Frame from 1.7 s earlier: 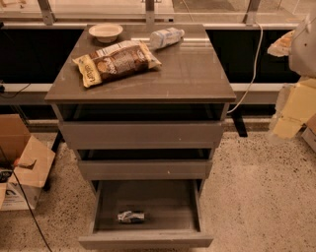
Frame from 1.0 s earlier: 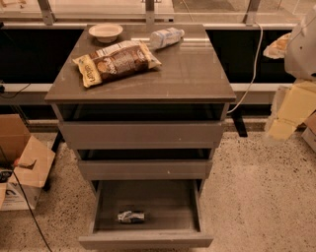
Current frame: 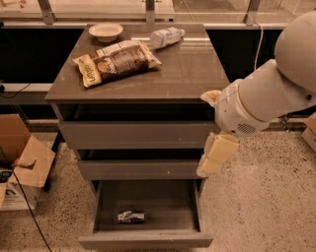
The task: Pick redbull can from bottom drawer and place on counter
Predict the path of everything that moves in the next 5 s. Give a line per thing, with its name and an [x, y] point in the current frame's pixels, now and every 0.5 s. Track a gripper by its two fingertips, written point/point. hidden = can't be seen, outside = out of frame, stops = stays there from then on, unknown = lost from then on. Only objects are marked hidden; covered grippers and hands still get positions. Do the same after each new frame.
robot gripper: [202, 174]/[201, 97] [191, 183]/[191, 109] [180, 191]/[181, 121] [168, 199]/[172, 132] [165, 199]/[170, 134] [154, 203]/[161, 142] [144, 208]/[153, 151] [138, 213]/[147, 161] [135, 219]/[146, 170] [132, 220]/[144, 173] [131, 221]/[144, 180]

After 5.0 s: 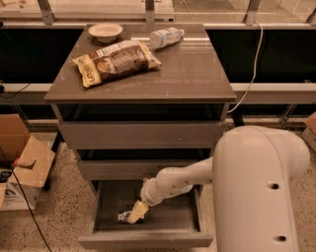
crushed silver Red Bull can: [131, 217] [131, 217] [131, 217] [131, 217] [130, 217] [129, 219] [126, 221] [126, 221] [136, 210] [150, 191] [166, 166]
robot gripper: [131, 221]/[144, 180] [131, 224]/[146, 186] [131, 226]/[148, 192] [129, 227]/[145, 198] [130, 224]/[140, 206] [131, 223]/[135, 214] [128, 226]/[132, 217] [130, 226]/[133, 216] [141, 216]/[143, 203] [157, 197]/[157, 182] [175, 172]/[172, 155]

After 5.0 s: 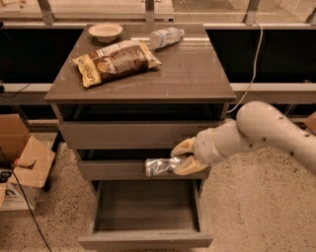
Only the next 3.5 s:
crushed silver Red Bull can: [166, 166] [172, 141] [169, 125] [164, 108] [161, 75] [166, 61] [167, 56] [167, 56]
robot gripper: [175, 172]/[172, 155] [183, 147]/[178, 128] [180, 131]/[175, 112] [175, 113]/[170, 94] [173, 80]/[169, 62] [175, 66]/[173, 48] [175, 61]/[174, 43] [174, 60]/[173, 43]

